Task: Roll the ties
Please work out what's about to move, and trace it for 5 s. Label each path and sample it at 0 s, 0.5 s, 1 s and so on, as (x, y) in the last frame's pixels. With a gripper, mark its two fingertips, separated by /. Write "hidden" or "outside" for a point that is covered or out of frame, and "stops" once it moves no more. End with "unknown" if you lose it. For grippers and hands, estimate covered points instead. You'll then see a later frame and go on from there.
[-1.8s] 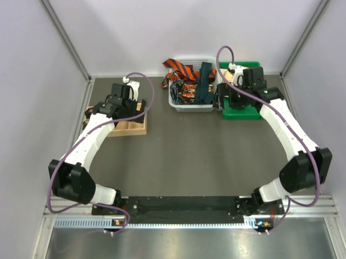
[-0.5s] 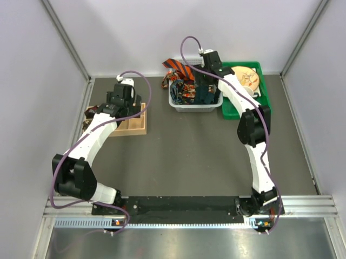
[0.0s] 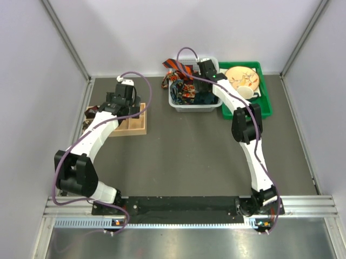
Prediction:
dark green tie: (204, 87) (204, 87) (204, 85) (202, 76) (228, 59) (228, 106) (202, 152) (192, 161) (192, 161) (192, 161) (188, 160)
robot's left gripper: (114, 112)/(133, 113) (113, 113)/(131, 115) (114, 111)/(133, 113) (115, 106)/(135, 108) (123, 94)/(142, 97) (128, 96)/(146, 102) (110, 125)/(128, 128) (143, 135)/(149, 150) (184, 189)/(178, 201) (186, 192)/(184, 197) (163, 163)/(163, 163)
robot's right gripper: (197, 90)/(208, 88) (204, 88)/(204, 88) (203, 78)/(203, 78) (205, 56)/(205, 56) (232, 30)/(232, 30) (242, 82)/(242, 82) (178, 164)/(178, 149) (211, 144)/(220, 129) (221, 163)/(230, 152) (223, 161)/(232, 152) (217, 154)/(224, 147)

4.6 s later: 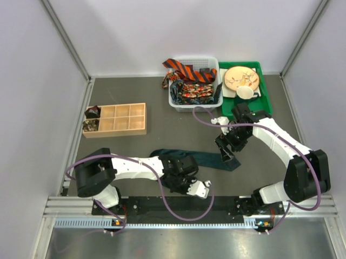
dark green tie: (192, 161) (188, 160) (184, 159) (180, 158) (182, 157) (181, 157) (178, 158) (175, 157) (202, 155) (212, 154) (212, 154)
robot's left gripper: (184, 194)/(184, 194) (152, 162)/(152, 162) (128, 154)/(128, 154) (126, 152)/(126, 152) (126, 153)/(126, 154) (120, 155)/(120, 159) (113, 136)/(114, 154) (124, 145)/(121, 162) (128, 149)/(125, 164) (147, 158)/(143, 173) (133, 140)/(138, 151)
robot's right gripper: (224, 161)/(232, 152) (213, 153)/(218, 147) (185, 168)/(188, 161) (177, 178)/(179, 170) (190, 165)/(190, 165) (220, 166)/(223, 162) (232, 161)/(237, 157) (234, 160)/(234, 160) (264, 153)/(264, 153) (253, 146)/(264, 138) (218, 187)/(215, 173)

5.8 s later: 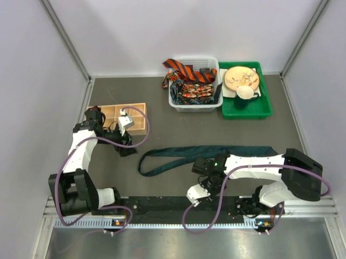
robot's left gripper: (133, 140)/(138, 151) (139, 146)/(141, 160) (150, 155)/(148, 169) (158, 169)/(155, 180) (158, 154)/(158, 154) (142, 157)/(142, 157) (135, 157)/(135, 157) (133, 156)/(132, 161) (149, 147)/(148, 154) (152, 153)/(152, 154) (141, 152)/(141, 152)
robot's right gripper: (216, 191)/(216, 191) (238, 168)/(238, 168) (262, 159)/(262, 150) (263, 161)/(267, 157) (263, 157)/(268, 154) (265, 151)/(270, 148) (259, 156)/(264, 152) (252, 163)/(254, 158) (251, 159)/(251, 159) (249, 147)/(249, 147) (253, 152)/(257, 147)

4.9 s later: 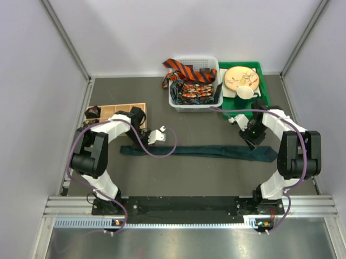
dark green tie: (207, 152) (205, 151) (205, 152) (205, 152) (213, 152) (241, 150) (247, 149) stops
robot's left gripper: (145, 153)/(145, 153) (139, 149)/(139, 155) (142, 142)/(142, 150) (144, 125)/(149, 140) (145, 110)/(155, 123) (148, 128)/(153, 142) (149, 133)/(153, 149) (178, 148)/(177, 165) (188, 148)/(188, 159) (177, 145)/(177, 153) (166, 121)/(171, 138)
robot's right gripper: (252, 150)/(254, 148) (245, 155)/(253, 143) (245, 157)/(249, 148) (262, 159)/(269, 151) (274, 153)/(274, 153) (308, 142)/(308, 142) (308, 145)/(320, 133) (281, 103)/(302, 97) (254, 107)/(269, 106) (233, 126)/(244, 126) (208, 127)/(220, 124)

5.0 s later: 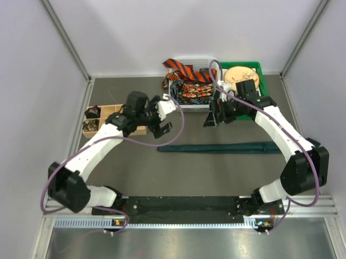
robot's left gripper: (163, 114)/(171, 131) (155, 131)/(158, 147) (160, 141)/(160, 155) (162, 144)/(161, 152) (171, 145)/(171, 150) (182, 144)/(182, 149) (183, 145)/(183, 149) (183, 144)/(183, 149) (183, 143)/(183, 151) (178, 140)/(178, 152) (184, 145)/(184, 152)
robot's right gripper: (204, 125)/(216, 121) (187, 136)/(194, 138) (184, 146)/(185, 146) (186, 149)/(187, 149) (185, 149)/(187, 149) (185, 149)/(186, 149) (186, 148)/(190, 149) (183, 144)/(185, 145) (184, 145)/(184, 145) (188, 147)/(188, 147) (188, 147)/(188, 147)

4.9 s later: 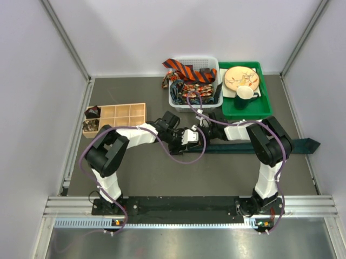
robot's left gripper: (184, 144)/(184, 154) (182, 146)/(181, 154) (171, 144)/(172, 154) (175, 145)/(175, 150) (188, 145)/(188, 149) (188, 146)/(188, 150) (188, 147)/(187, 150) (188, 147)/(188, 150) (186, 145)/(186, 154) (185, 142)/(185, 155) (191, 145)/(190, 154)

